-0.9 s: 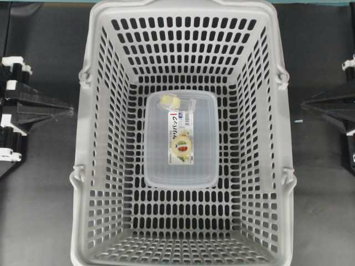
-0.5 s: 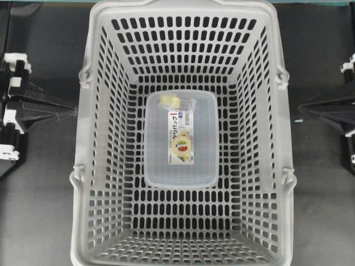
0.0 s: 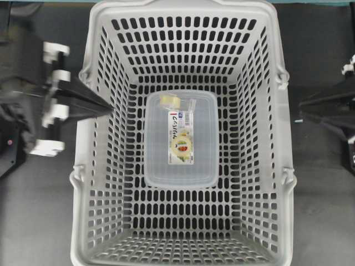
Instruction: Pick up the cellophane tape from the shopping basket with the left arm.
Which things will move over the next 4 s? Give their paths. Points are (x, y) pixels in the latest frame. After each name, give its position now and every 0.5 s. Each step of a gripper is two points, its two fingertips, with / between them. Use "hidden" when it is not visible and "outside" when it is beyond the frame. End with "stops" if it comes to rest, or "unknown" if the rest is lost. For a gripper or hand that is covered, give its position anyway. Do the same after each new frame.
yellowish cellophane tape roll: (181, 146) (181, 146) (181, 146) (181, 146) (181, 146) (181, 139) (181, 131) (179, 123) (179, 123)
robot's left gripper: (113, 108)/(113, 112) (148, 115)/(148, 119) (175, 105)/(176, 147) (183, 122)/(183, 160) (184, 127)/(182, 165) (182, 131)/(180, 153) (183, 115)/(180, 143) (181, 110)/(179, 139) (181, 110)/(179, 138)
robot's right gripper: (314, 121)/(313, 102) (313, 139)/(309, 93) (316, 138)/(312, 91) stops

